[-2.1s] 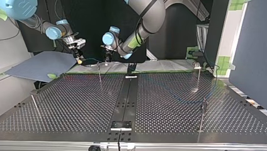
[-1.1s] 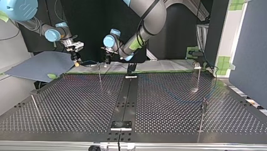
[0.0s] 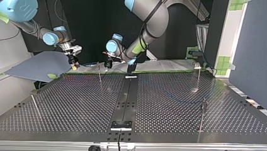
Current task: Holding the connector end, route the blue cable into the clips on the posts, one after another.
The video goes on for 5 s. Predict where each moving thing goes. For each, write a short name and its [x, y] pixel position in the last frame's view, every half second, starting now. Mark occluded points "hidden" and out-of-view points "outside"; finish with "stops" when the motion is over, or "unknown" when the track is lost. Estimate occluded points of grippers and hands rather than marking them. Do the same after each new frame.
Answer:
blue cable: [157, 85] [156, 87] [155, 86] [155, 85] [155, 85] [155, 84] [155, 81] stops
robot's left gripper: [107, 71] [109, 72] [110, 75] [109, 73] [109, 72] [102, 65] [104, 59] [98, 59] [100, 59] stops
robot's right gripper: [76, 67] [73, 70] [68, 72] [69, 71] [71, 71] stops

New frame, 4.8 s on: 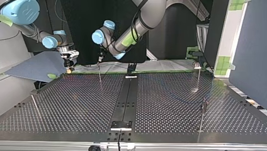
blue cable: [154, 80] [154, 80] [154, 79] [154, 79] [154, 79] [154, 78] [154, 79] [153, 80] [152, 81] [151, 82] [150, 83]
robot's left gripper: [101, 58] [101, 62] [109, 64] [114, 62] [118, 60] [127, 67] [133, 66] [137, 59] [144, 53] [149, 48] [151, 48]
robot's right gripper: [71, 70] [71, 70] [71, 70] [71, 70] [72, 70] [72, 70] [71, 70] [67, 73] [65, 71] [60, 77] [59, 80]

